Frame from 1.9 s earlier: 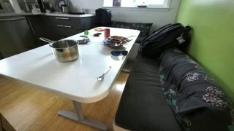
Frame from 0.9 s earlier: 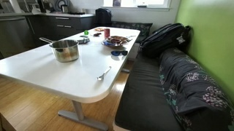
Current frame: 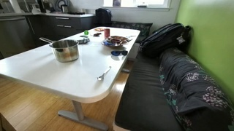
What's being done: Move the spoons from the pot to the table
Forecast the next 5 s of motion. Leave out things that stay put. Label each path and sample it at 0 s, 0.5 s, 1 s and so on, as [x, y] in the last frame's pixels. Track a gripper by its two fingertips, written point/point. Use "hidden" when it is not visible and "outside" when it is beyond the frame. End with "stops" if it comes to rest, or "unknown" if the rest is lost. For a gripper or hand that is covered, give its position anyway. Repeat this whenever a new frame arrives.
gripper: [48, 10]/[45, 13] [48, 10]/[45, 13] [49, 12]/[45, 14] [58, 32]/[48, 33] [63, 36]/[53, 37] [69, 41]/[58, 40] [73, 50]/[62, 49] [72, 54]/[61, 53] [72, 55]/[62, 54] [69, 56]/[66, 56] [67, 49]/[67, 49]

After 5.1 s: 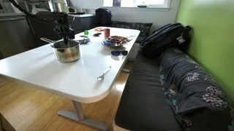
gripper: [68, 44]/[67, 44] [65, 32]/[64, 32] [68, 39]/[60, 38] [69, 39]/[60, 38] [73, 37]/[61, 36] [76, 42]/[64, 40] [72, 47]/[61, 44] [74, 54]/[62, 52] [72, 54]/[63, 52] [68, 54]/[66, 53] [68, 54]/[68, 53]

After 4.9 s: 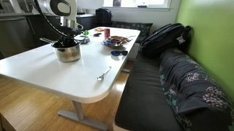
metal measuring spoon set: hidden hidden hidden hidden hidden hidden hidden [69, 47] [69, 37] [76, 26] [79, 28]
gripper: [68, 54]/[68, 54] [69, 49]/[68, 49] [71, 52]/[62, 51] [72, 54]/[63, 53] [71, 55]/[65, 54] [70, 55]/[67, 54] [70, 53]/[70, 53] [71, 42]/[70, 42] [67, 32]/[67, 32] [72, 17]/[71, 16] [76, 19]/[75, 19]

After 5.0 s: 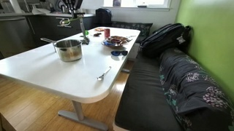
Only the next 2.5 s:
metal measuring spoon set: [79, 28] [79, 41] [79, 53] [85, 57] [90, 67] [90, 68]
gripper: [76, 19]/[75, 19] [77, 34]/[77, 34] [75, 44]/[75, 44] [83, 46]/[83, 46] [90, 49]/[87, 48] [90, 39]/[87, 38]

